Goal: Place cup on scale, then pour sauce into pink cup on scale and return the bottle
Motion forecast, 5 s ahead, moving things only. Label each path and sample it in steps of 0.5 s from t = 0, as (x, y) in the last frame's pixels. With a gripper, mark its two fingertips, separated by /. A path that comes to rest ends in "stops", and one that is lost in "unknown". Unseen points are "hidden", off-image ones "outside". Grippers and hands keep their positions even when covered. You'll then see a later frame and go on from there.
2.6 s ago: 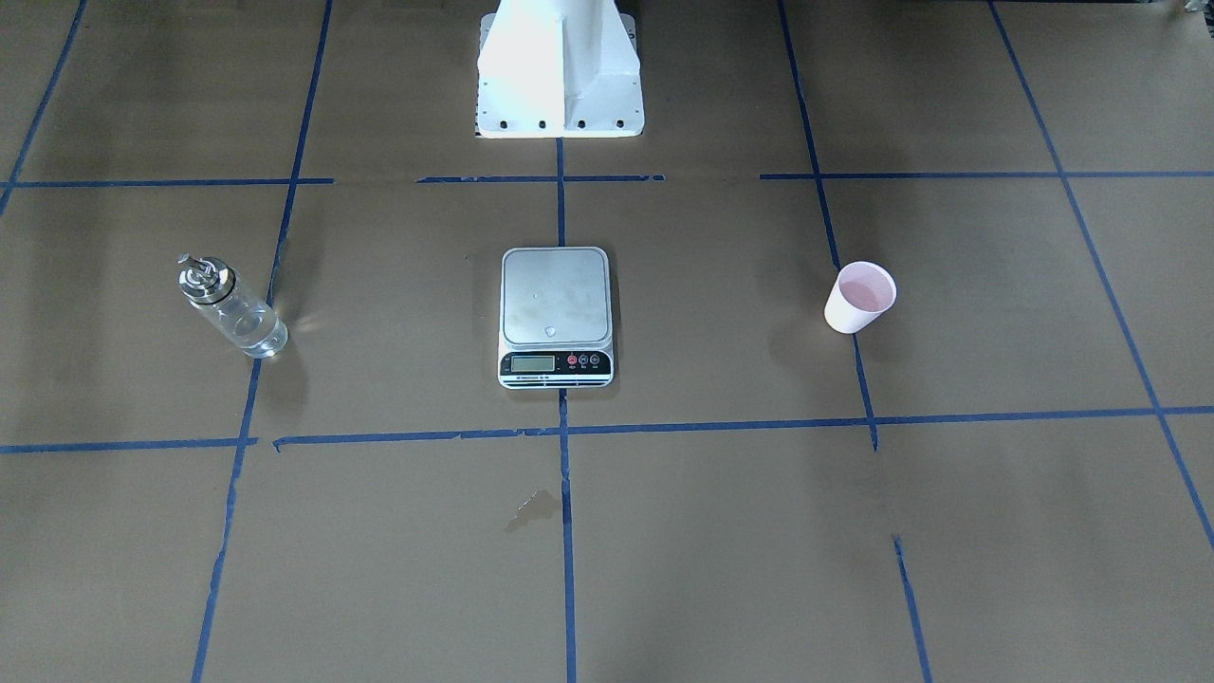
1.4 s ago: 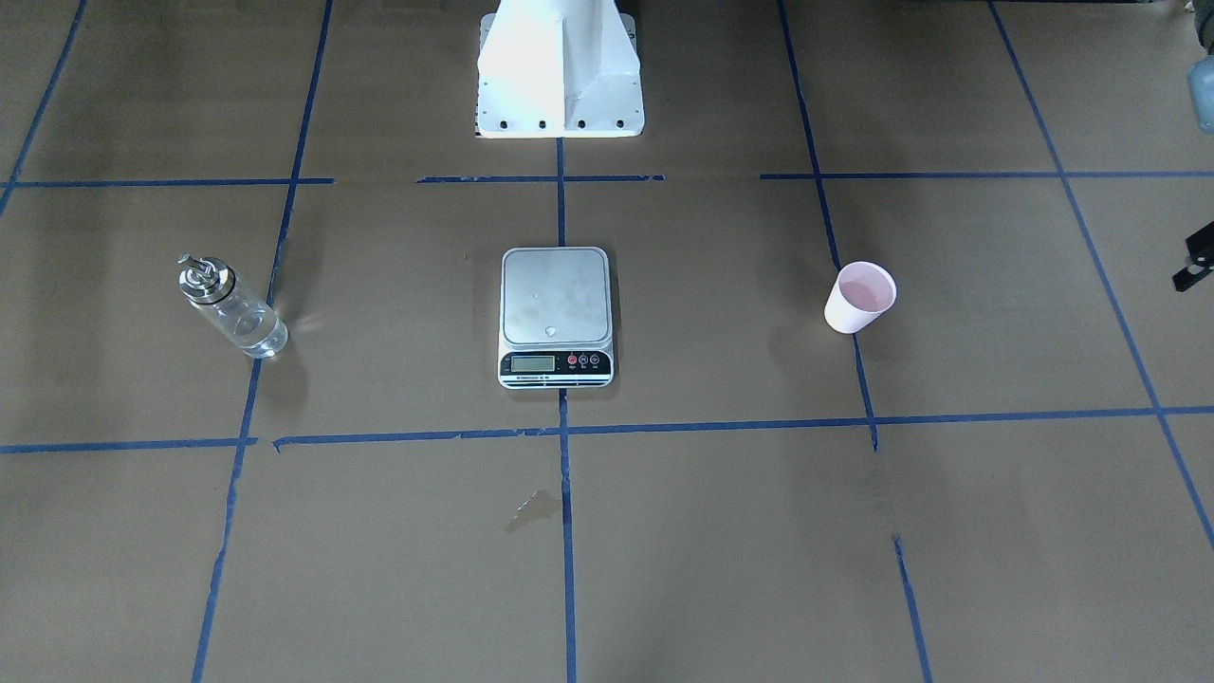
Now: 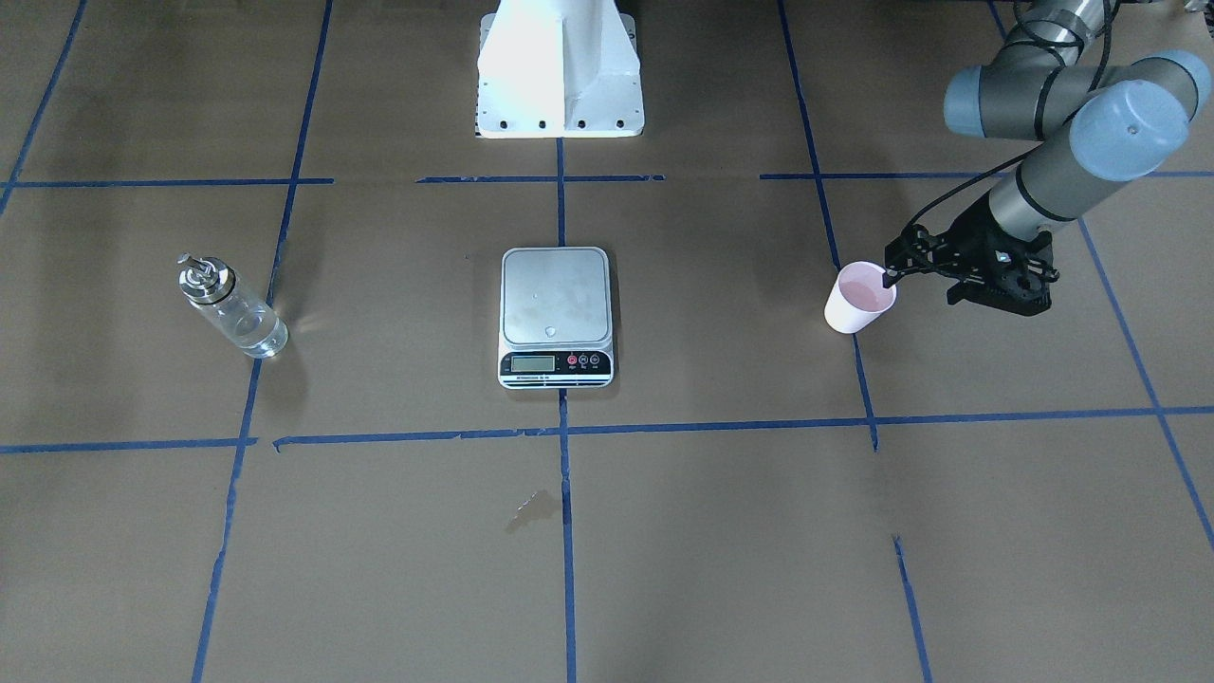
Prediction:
pink cup: (859, 298) (831, 299) (802, 299) (709, 286) (560, 261) (547, 265) stops
robot's left gripper: (944, 299)/(884, 283) (906, 294)/(852, 281) (867, 297)/(856, 295) (707, 282)/(705, 282) (572, 250)/(570, 250) (570, 260)/(568, 260) (577, 257)/(562, 260) (580, 241)/(544, 244) (589, 245)/(552, 249) (600, 253)/(564, 257) (607, 258)/(570, 263)
robot's right gripper: outside outside outside outside outside outside outside outside (60, 186)/(0, 219) (111, 212)/(42, 238) (215, 226)/(150, 245)

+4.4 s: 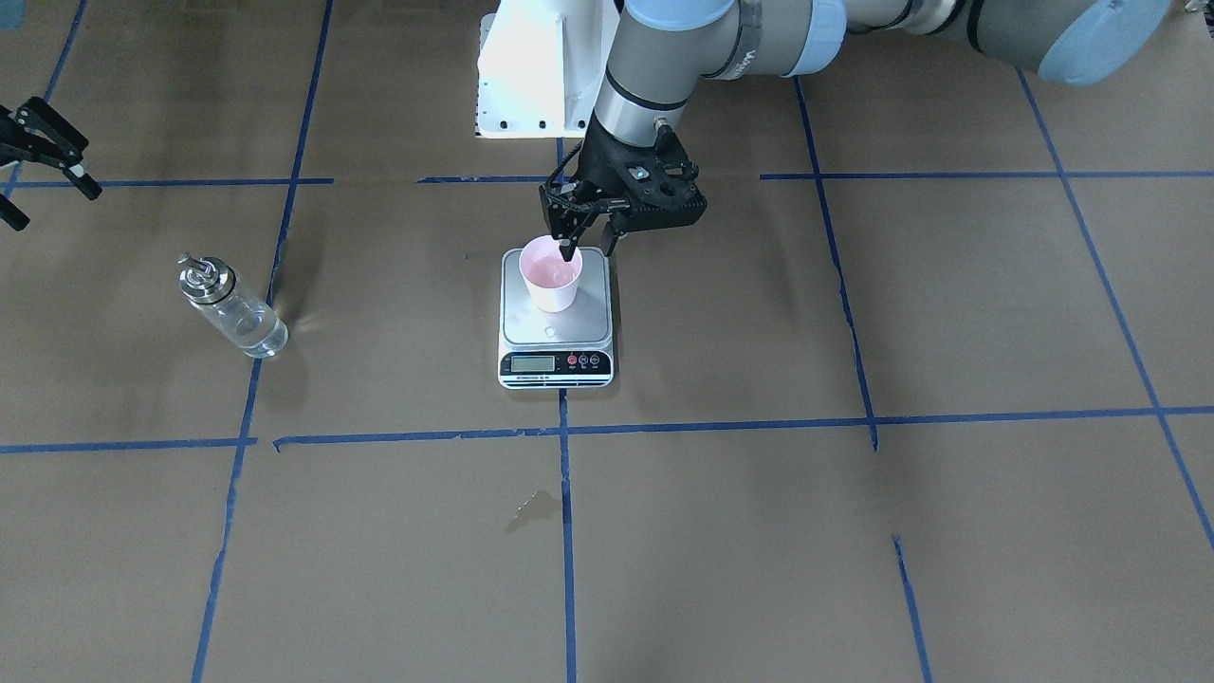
robot's left gripper: (600, 252)/(563, 257) (603, 255)/(567, 260) (614, 262)/(577, 267) (619, 265)/(583, 270) stops
robot's right gripper: (95, 197)/(29, 225) (190, 228)/(123, 248) (261, 220)/(196, 237) (287, 228)/(225, 246) (257, 253)/(190, 266) (265, 264)/(195, 276) (263, 271)/(192, 282) (262, 282)/(191, 290) (263, 286)/(191, 293) (266, 296)/(193, 303) (260, 306)/(187, 312)

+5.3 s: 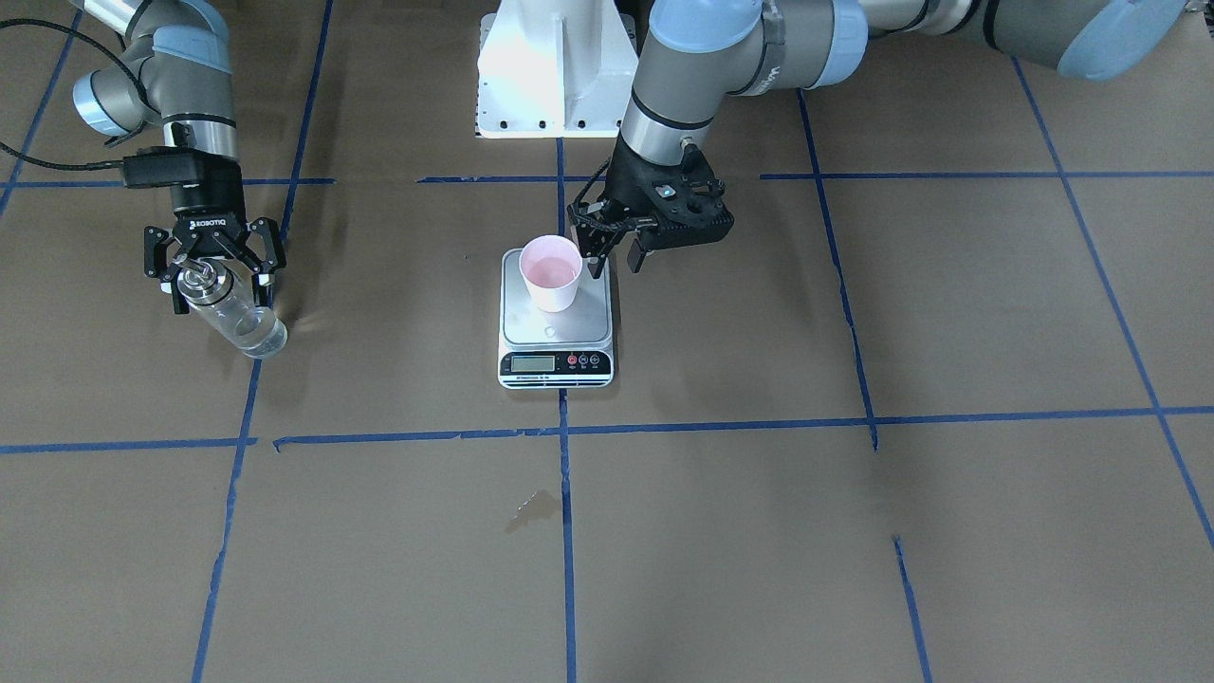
clear glass bottle with metal spout: (235, 309) (235, 309) (238, 310) (267, 313) (296, 317) (325, 320) (352, 306) (378, 293) (394, 285) (402, 279) (411, 274)
robot's left gripper: (628, 269)/(592, 274) (629, 269)/(592, 275) (631, 270)/(595, 276) (631, 270)/(594, 275) (631, 268)/(594, 273) (637, 270)/(601, 276) (681, 284)/(643, 287) (783, 325)/(743, 326) (883, 338)/(840, 336) (954, 346)/(909, 343) (970, 345)/(923, 342)
robot's right gripper: (260, 310)/(188, 316) (266, 314)/(193, 320) (274, 331)/(203, 337) (267, 338)/(213, 343) (305, 343)/(246, 348) (358, 353)/(298, 358) (391, 346)/(330, 351) (415, 323)/(358, 322) (425, 313)/(381, 307) (428, 311)/(408, 303) (421, 308)/(416, 297)

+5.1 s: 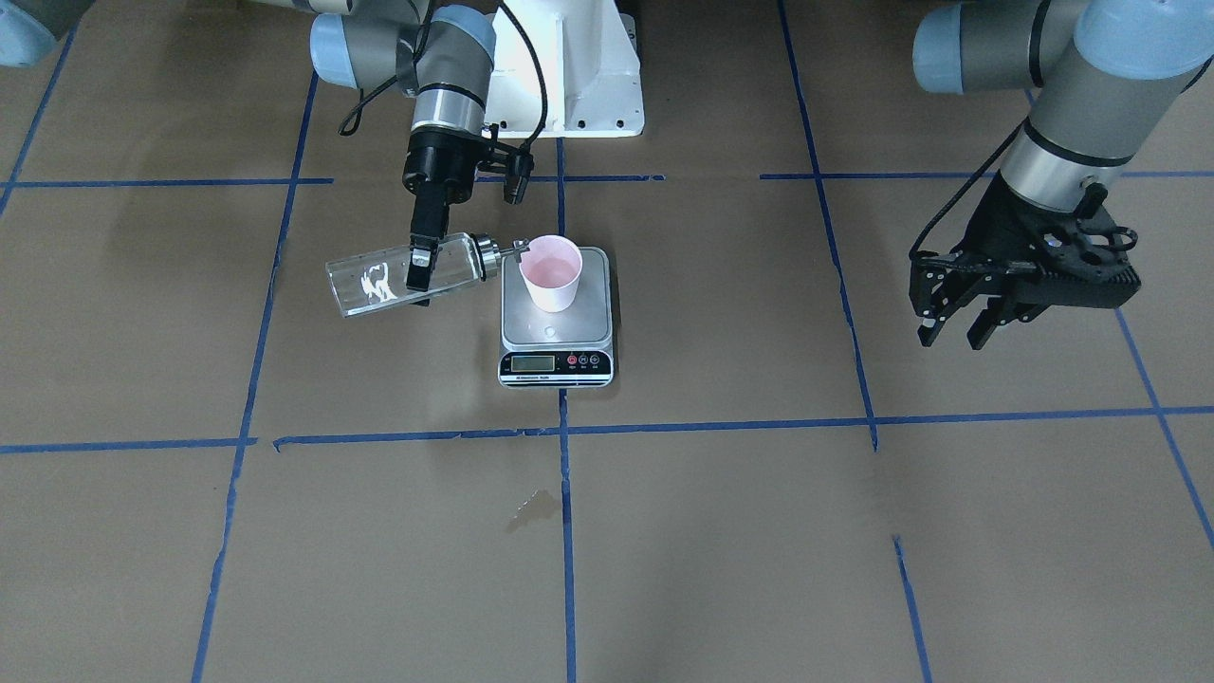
clear glass bottle with metal spout: (412, 273) (411, 269) (410, 266) (408, 267) (392, 263) (371, 257) (344, 252) (302, 252) (282, 266) (264, 280) (255, 288)
robot's right gripper: (419, 308)/(416, 296) (413, 304)/(421, 291) (411, 302)/(423, 288) (411, 302)/(417, 287) (423, 306)/(401, 292) (427, 292)/(377, 287) (368, 281)/(311, 282) (320, 288)/(267, 291) (298, 306)/(247, 307) (289, 312)/(239, 312) (283, 316)/(233, 316)

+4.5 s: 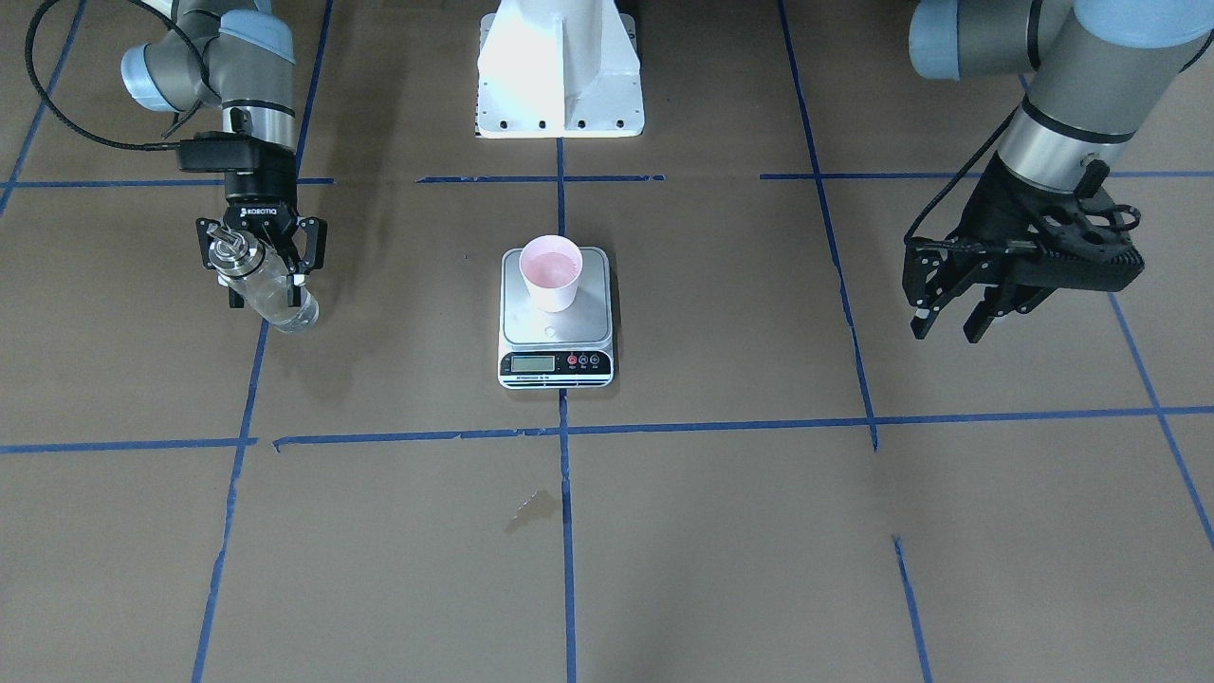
robot's right gripper: (289, 312)/(238, 312) (283, 316)/(233, 316) (290, 314)/(221, 312) (283, 311)/(213, 310) (276, 307)/(205, 307) (287, 299)/(216, 299) (296, 276)/(227, 279) (261, 240)/(191, 246) (207, 268)/(134, 268) (166, 327)/(88, 324) (86, 395)/outside

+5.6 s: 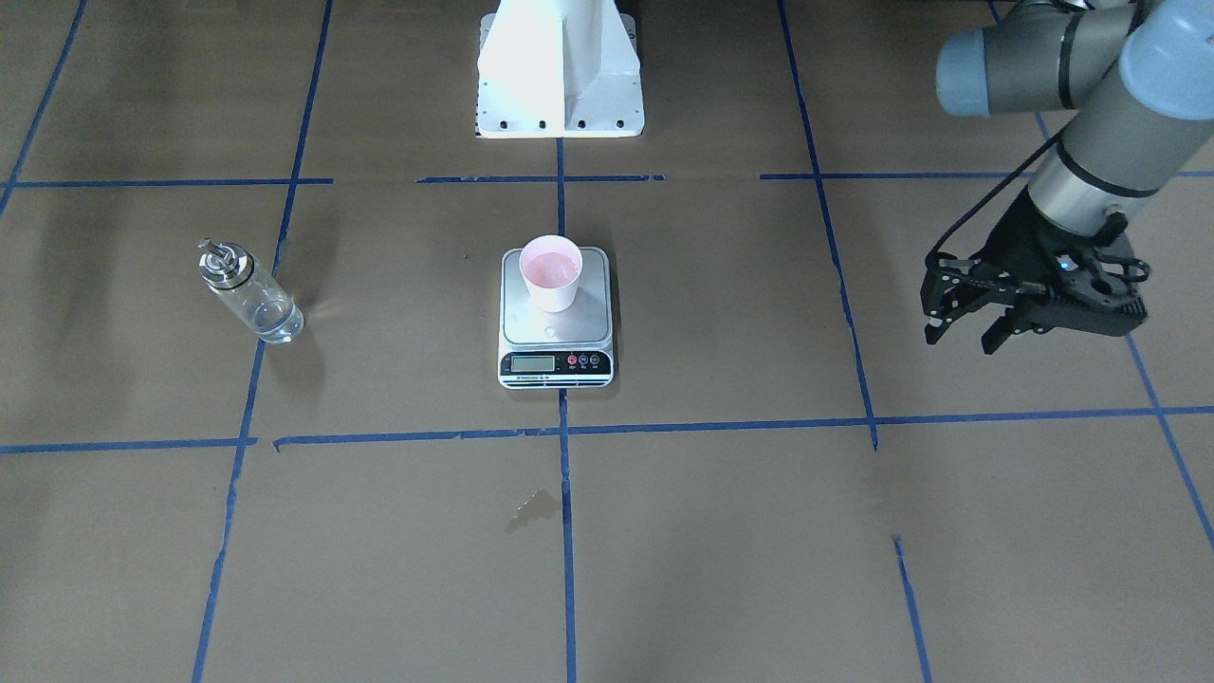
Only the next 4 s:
robot's left gripper: (981, 348)/(927, 339) (1132, 354)/(1047, 330) outside/(1162, 271) outside/(1193, 271) outside outside outside outside outside

